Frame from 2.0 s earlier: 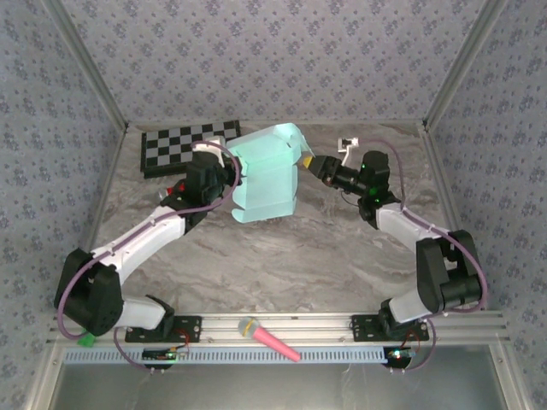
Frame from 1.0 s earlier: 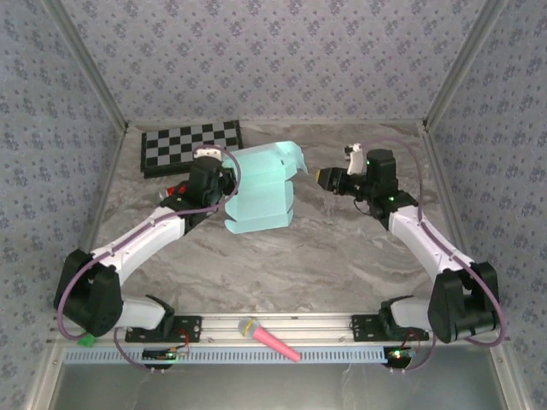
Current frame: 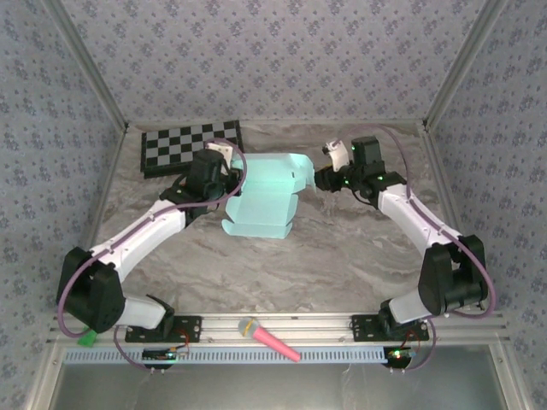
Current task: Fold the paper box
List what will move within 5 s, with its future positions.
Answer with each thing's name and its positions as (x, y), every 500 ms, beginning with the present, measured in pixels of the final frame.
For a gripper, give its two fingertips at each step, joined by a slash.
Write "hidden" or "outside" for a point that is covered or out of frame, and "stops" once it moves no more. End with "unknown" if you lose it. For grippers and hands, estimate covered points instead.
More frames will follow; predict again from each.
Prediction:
mint green paper box: (266, 194) (262, 197) (259, 200) (258, 199) (260, 206) (262, 213) (262, 208) (262, 204) (263, 201) stops
robot's left gripper: (237, 173)/(238, 173) (237, 177)/(238, 177) (236, 178)/(238, 178) (235, 177)/(237, 177) (235, 184)/(236, 184) (234, 193)/(235, 193) (231, 193)/(232, 193) (230, 188)/(232, 188) (228, 191)/(230, 190) (228, 190)/(229, 189) (226, 187)/(227, 187)
robot's right gripper: (313, 176)/(321, 172) (301, 185)/(308, 180) (294, 186)/(302, 180) (293, 186)/(301, 181) (295, 190)/(303, 186) (309, 209)/(320, 209) (303, 200)/(315, 202) (292, 202)/(304, 203) (295, 214)/(305, 216) (297, 209)/(305, 212) (297, 203)/(307, 205)

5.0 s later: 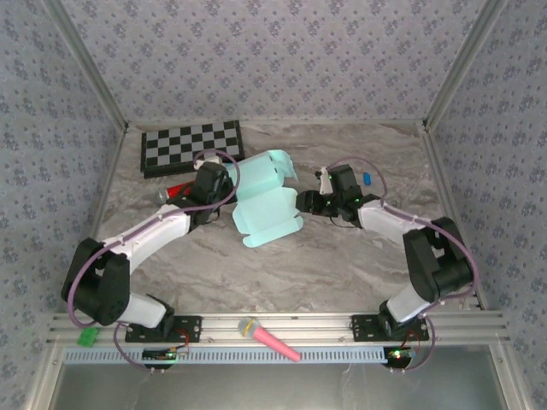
robot's right gripper: (297, 203)/(307, 205) (319, 191)/(329, 191) (305, 174)/(315, 169) (290, 180)/(299, 174) (283, 184)/(290, 177) (279, 188)/(284, 183) (277, 186)/(284, 179) (279, 179)/(286, 173) (279, 182)/(286, 176) (281, 184)/(287, 180) (287, 179)/(292, 175)

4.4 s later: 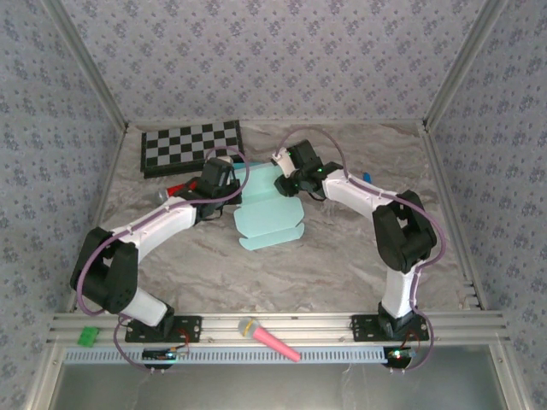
mint green paper box: (267, 205) (269, 203) (269, 204) (269, 204) (268, 203) (268, 199) (269, 202) (273, 207) (273, 213) (264, 215) (262, 215)
robot's left gripper: (232, 188)/(233, 188) (234, 187)/(236, 187) (235, 187)/(236, 187) (235, 187)/(236, 187) (233, 185)/(235, 185) (232, 184)/(234, 184) (230, 194)/(231, 193) (234, 219)/(235, 217) (246, 235)/(247, 234) (240, 248)/(250, 227) (222, 222)/(243, 203)
robot's right gripper: (281, 185)/(288, 180) (286, 180)/(291, 176) (287, 175)/(291, 173) (286, 174)/(290, 173) (284, 181)/(296, 175) (282, 181)/(298, 174) (318, 174)/(335, 173) (334, 182)/(352, 183) (333, 187)/(350, 188) (333, 188)/(350, 189) (332, 193)/(349, 194)

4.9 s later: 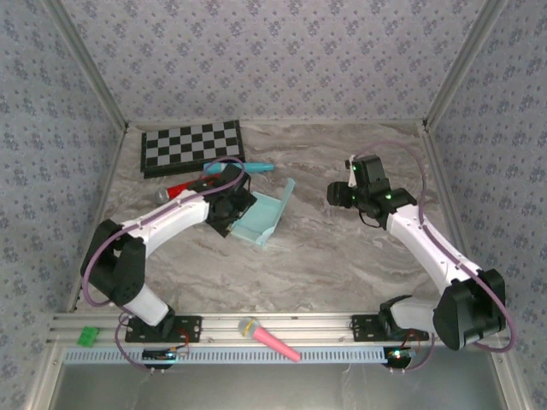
mint green paper box: (262, 215) (262, 215) (262, 215) (268, 213) (283, 205) stops
robot's left gripper: (228, 226)/(247, 204) (208, 211)/(218, 207) (220, 222)/(220, 222) (235, 228)/(236, 228) (252, 235)/(252, 235) (224, 213)/(230, 212) (234, 199)/(234, 199) (243, 208)/(243, 208) (246, 222)/(246, 222) (251, 225)/(251, 225) (232, 209)/(238, 208)
robot's right gripper: (333, 192)/(350, 193) (318, 206)/(330, 207) (295, 211)/(303, 212) (285, 190)/(292, 191) (285, 178)/(292, 179) (329, 178)/(338, 180) (323, 222)/(329, 223) (307, 230)/(310, 230) (312, 222)/(315, 223) (318, 210)/(324, 212) (312, 211)/(323, 213)

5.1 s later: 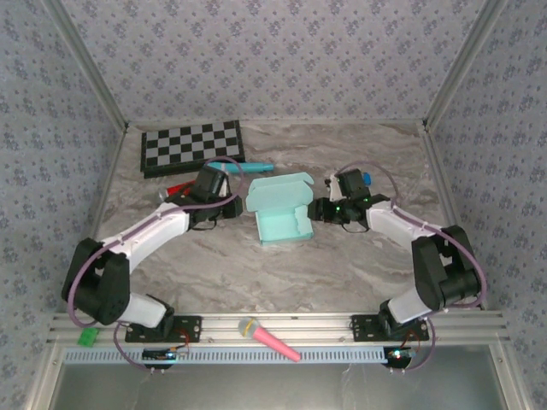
robot's left gripper: (229, 207)/(238, 206) (237, 198)/(249, 204) (248, 193)/(252, 196) (253, 195)/(254, 195) (253, 196)/(254, 196) (252, 195)/(252, 195) stops
robot's right gripper: (310, 213)/(322, 215) (308, 214)/(320, 216) (307, 217)/(319, 219) (305, 220)/(316, 221) (306, 223)/(317, 224) (307, 225)/(317, 224) (308, 225)/(318, 224) (309, 225)/(319, 225) (312, 224)/(317, 224) stops

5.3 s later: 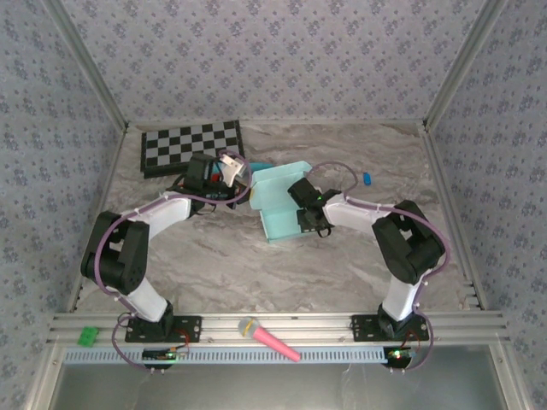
robot's left gripper: (252, 191)/(252, 191) (252, 193)/(252, 193) (253, 195)/(253, 195) (253, 196)/(253, 196) (253, 196)/(253, 196) (252, 195)/(252, 195) (252, 191)/(253, 192) (255, 180)/(256, 181) (248, 173)/(258, 182) (219, 156)/(236, 165) (184, 178)/(206, 180)
robot's right gripper: (313, 223)/(316, 223) (309, 222)/(319, 221) (307, 213)/(319, 213) (308, 210)/(317, 211) (309, 211)/(314, 211) (310, 212)/(314, 212) (307, 207)/(321, 207) (320, 206)/(334, 208) (342, 198)/(355, 201) (358, 191)/(370, 194) (366, 173)/(376, 175)

